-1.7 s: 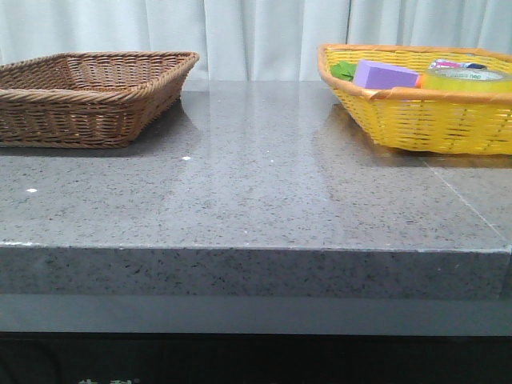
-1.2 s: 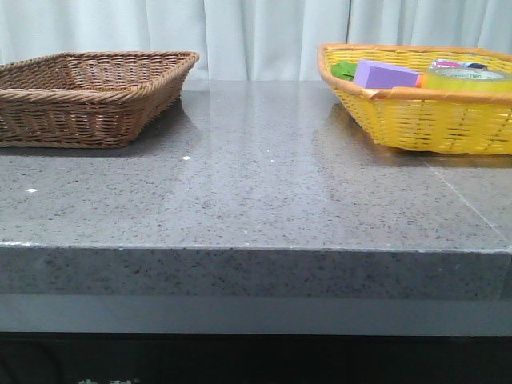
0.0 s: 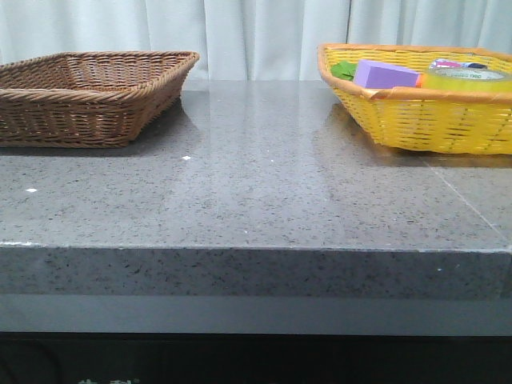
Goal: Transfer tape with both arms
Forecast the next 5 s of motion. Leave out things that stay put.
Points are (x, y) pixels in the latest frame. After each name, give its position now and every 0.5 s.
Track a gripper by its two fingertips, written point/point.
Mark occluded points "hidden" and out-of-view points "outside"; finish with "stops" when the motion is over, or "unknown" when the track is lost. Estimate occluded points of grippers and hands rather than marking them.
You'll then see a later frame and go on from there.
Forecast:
yellow tape roll: (469, 89) (469, 89) (469, 89) (469, 89) (469, 89) (469, 86) (458, 52) (365, 4) (248, 48) (241, 115) (245, 130)
robot's right gripper: outside outside outside (510, 20)/outside (496, 65)/outside (486, 90)/(503, 92) (500, 38)/outside outside (250, 38)/(265, 39) (256, 111)/(272, 107) (249, 1)/(279, 5)

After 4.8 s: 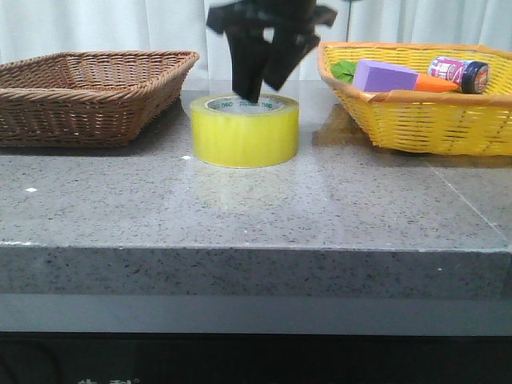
yellow tape roll: (245, 130) (245, 130) (245, 130) (245, 130) (245, 130) (245, 130) (245, 130) (245, 130) (250, 89) (215, 3) (151, 38)
robot's left gripper: outside outside outside outside outside (253, 72)/(278, 88) (249, 127)/(273, 142) (254, 139)/(270, 150) (269, 107)/(278, 111) (237, 3)/(249, 8) (128, 14)/(141, 18)
robot's right gripper: (244, 84)/(272, 80) outside outside outside outside outside stops

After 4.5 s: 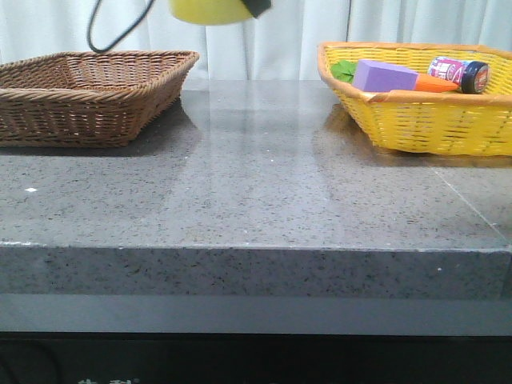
yellow tape roll: (214, 2) (150, 38) (85, 75) (66, 86) stops
robot's left gripper: (236, 1)/(248, 6) (126, 15)/(139, 19) (79, 79)/(101, 84) (81, 59)/(115, 65) outside outside outside stops

